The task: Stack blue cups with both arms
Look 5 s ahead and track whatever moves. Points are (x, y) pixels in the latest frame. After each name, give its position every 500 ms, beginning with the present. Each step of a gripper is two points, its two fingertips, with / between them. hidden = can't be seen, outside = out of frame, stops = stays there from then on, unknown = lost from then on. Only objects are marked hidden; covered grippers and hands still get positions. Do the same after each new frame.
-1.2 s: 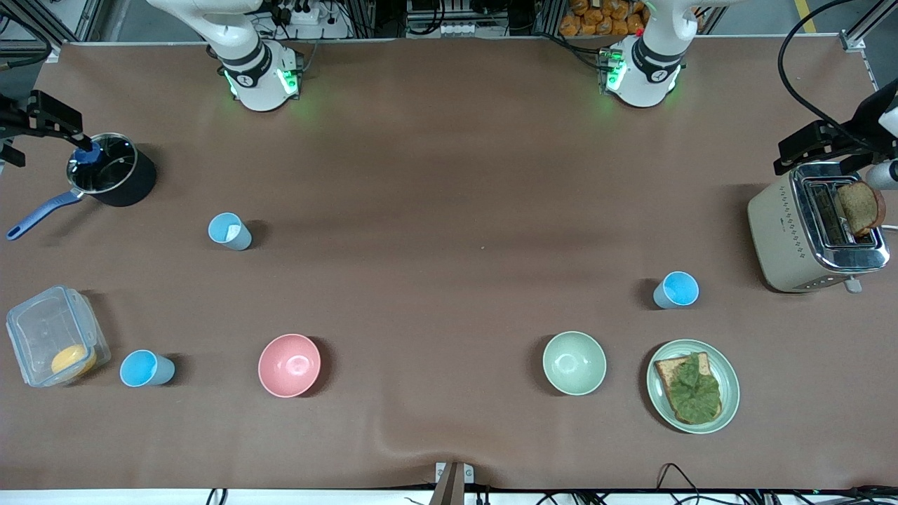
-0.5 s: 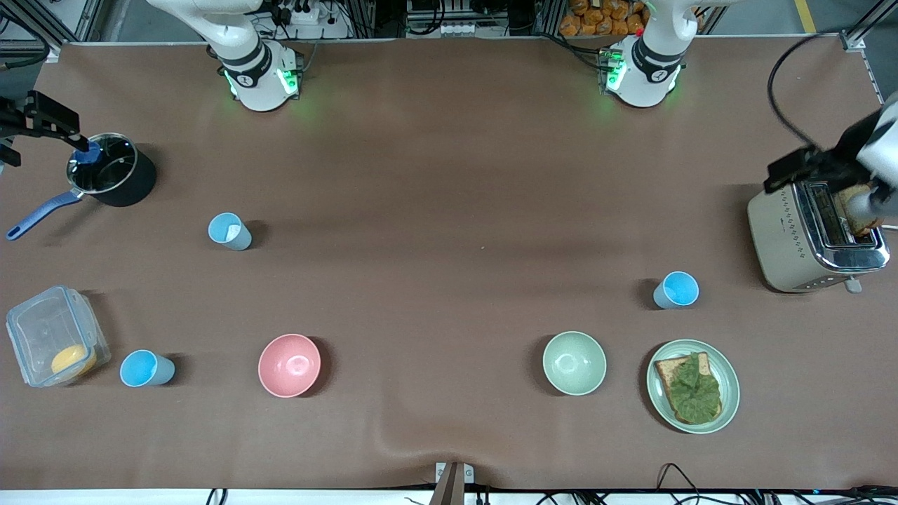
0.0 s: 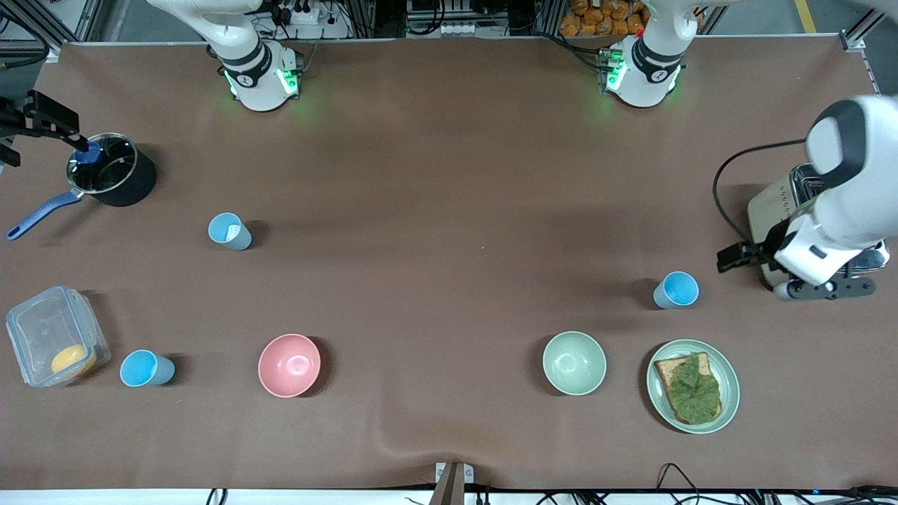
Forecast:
bright blue cup: (675, 290) (675, 290) (675, 290) (675, 290) (675, 290) (677, 285) (664, 269) (644, 256) (638, 254) (640, 258) (645, 262)
robot's left gripper: (722, 270)/(768, 267) (693, 289)/(733, 286) (681, 290)/(719, 288) (676, 289)/(712, 287) (683, 290)/(693, 290) (694, 288)/(695, 288) (685, 268)/(687, 268) (666, 254)/(667, 254) (643, 250)/(644, 249) (652, 258)/(654, 258) (660, 261)/(661, 261)
robot's right gripper: (21, 160)/(84, 146) (62, 190)/(117, 175) (113, 228)/(160, 214) (163, 216)/(205, 209) (201, 215)/(238, 213) (219, 228)/(255, 227) (229, 230)/(255, 230) (241, 230)/(243, 230) (244, 230)/(245, 229) (346, 213)/(347, 213) (454, 211)/(455, 211)

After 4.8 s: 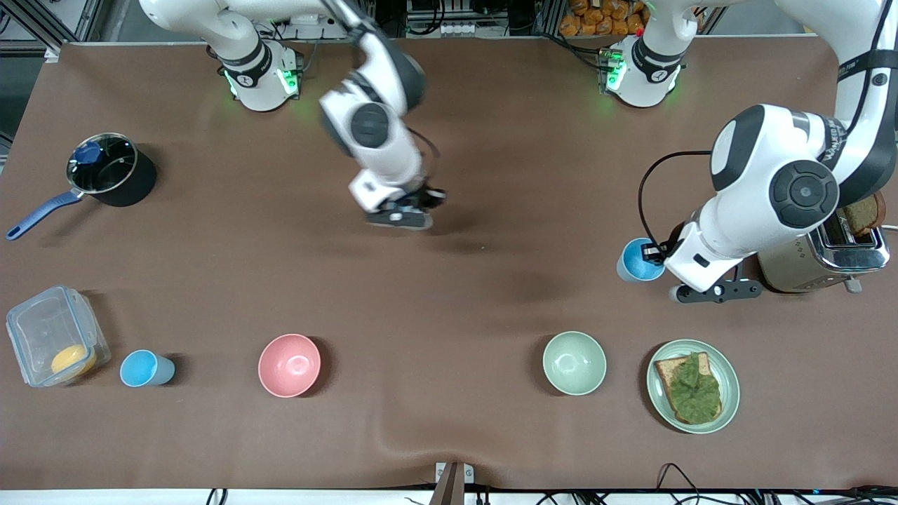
bright blue cup: (641, 261) (645, 262) (620, 249) (538, 210) (453, 198) (446, 213) stops
robot's left gripper: (658, 261)/(659, 261) (670, 263)/(671, 263) (639, 249)/(641, 249) (553, 207)/(554, 207) (470, 196)/(471, 196) (464, 204)/(465, 204) (460, 204)/(461, 204) (452, 214)/(477, 209) (593, 241)/(641, 231) (688, 238)/(740, 224) (737, 216)/(794, 209)
robot's right gripper: (422, 209)/(424, 209) (458, 217)/(460, 217) (443, 222)/(465, 228) (373, 223)/(416, 233) (226, 200)/(277, 200) (101, 171)/(153, 163) (83, 179)/(134, 168) (71, 179)/(124, 170) (44, 174)/(101, 165) (42, 173)/(99, 164) (37, 170)/(95, 161)

